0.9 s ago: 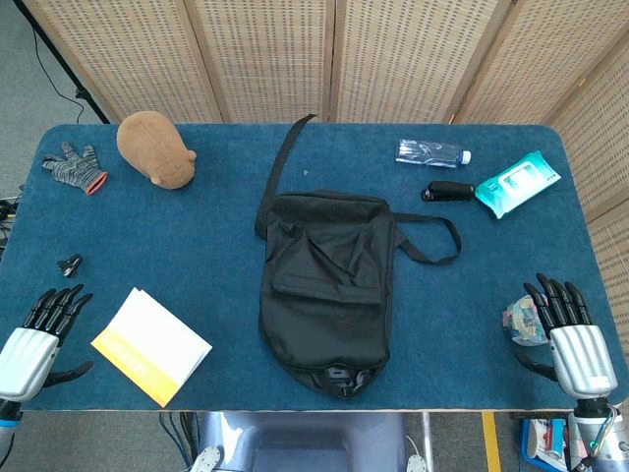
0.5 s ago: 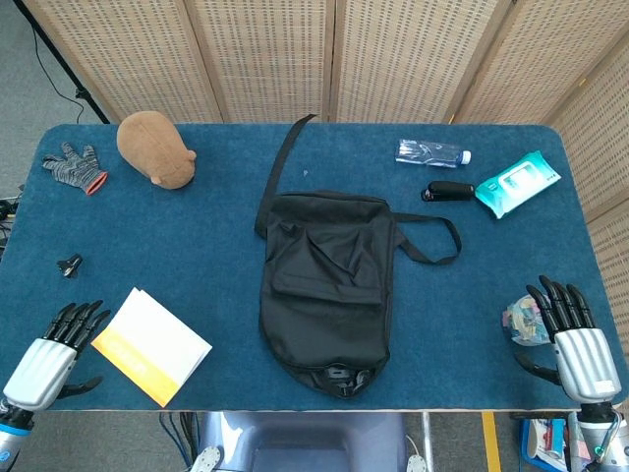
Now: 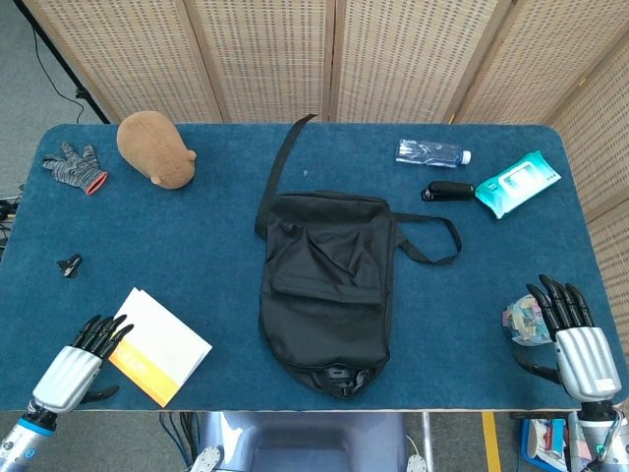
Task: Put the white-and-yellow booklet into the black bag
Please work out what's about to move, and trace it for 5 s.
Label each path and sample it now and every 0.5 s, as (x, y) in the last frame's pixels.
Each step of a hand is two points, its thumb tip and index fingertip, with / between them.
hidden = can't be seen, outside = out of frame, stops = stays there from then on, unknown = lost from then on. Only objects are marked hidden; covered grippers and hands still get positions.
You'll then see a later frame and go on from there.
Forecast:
white-and-yellow booklet: (151, 346) (151, 346) (159, 334) (167, 326) (173, 321) (174, 310) (175, 300) (166, 283) (157, 275) (152, 277) (157, 284)
left robot hand: (119, 387)/(134, 325) (128, 377)/(140, 316) (140, 363)/(158, 319) (151, 353)/(171, 322) (159, 346)/(173, 335) (154, 327)/(165, 321) (144, 305)/(152, 296) (130, 291)/(138, 282) (117, 282)/(126, 274) (112, 284)/(121, 276) (117, 291)/(127, 283)
right robot hand: (514, 354)/(527, 285) (515, 353)/(531, 284) (515, 353)/(531, 284) (517, 353)/(532, 283) (513, 354)/(527, 284) (494, 362)/(497, 289) (437, 371)/(417, 298) (400, 380)/(371, 310) (374, 376)/(340, 314) (360, 350)/(337, 304) (351, 327)/(340, 302)

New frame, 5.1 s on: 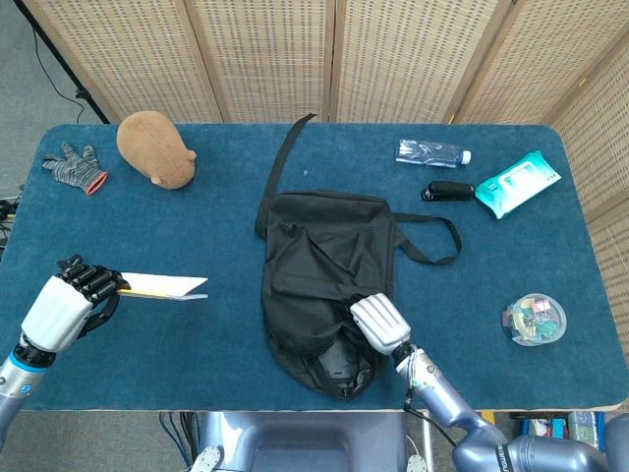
white-and-yellow booklet: (158, 285) (170, 307) (229, 331) (274, 349) (307, 359) (329, 350) (328, 339) (322, 314) (319, 301) (317, 297) (314, 296)
left robot hand: (119, 293)/(129, 285) (144, 318)/(156, 313) (200, 332)/(214, 336) (243, 342)/(260, 352) (280, 353)/(296, 365) (310, 347)/(325, 358) (313, 339)/(324, 351) (308, 316)/(317, 323) (304, 304)/(315, 305) (295, 307)/(310, 302) (277, 319)/(295, 315)
right robot hand: (349, 323)/(341, 302) (350, 316)/(336, 284) (343, 291)/(331, 262) (330, 286)/(319, 256) (333, 275)/(322, 247) (339, 272)/(328, 245) (345, 273)/(333, 247) (349, 280)/(337, 255) (353, 284)/(341, 257) (359, 280)/(347, 255) (365, 278)/(355, 252)

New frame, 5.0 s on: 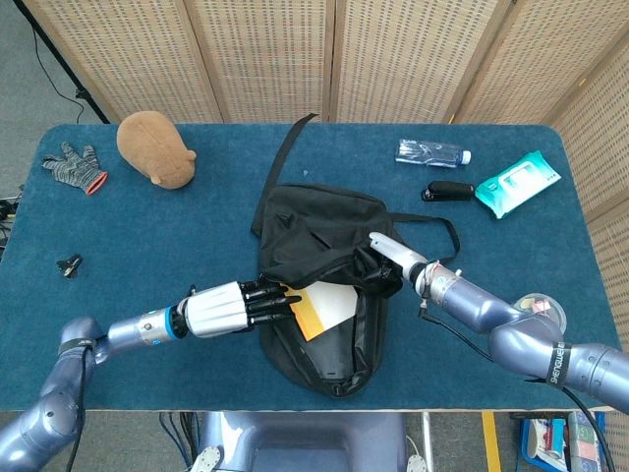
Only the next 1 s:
left robot hand: (277, 319)/(295, 315) (179, 305)/(200, 272) (109, 280)/(98, 215)
right robot hand: (365, 278)/(355, 252) (374, 301)/(358, 265) (388, 324)/(364, 253)

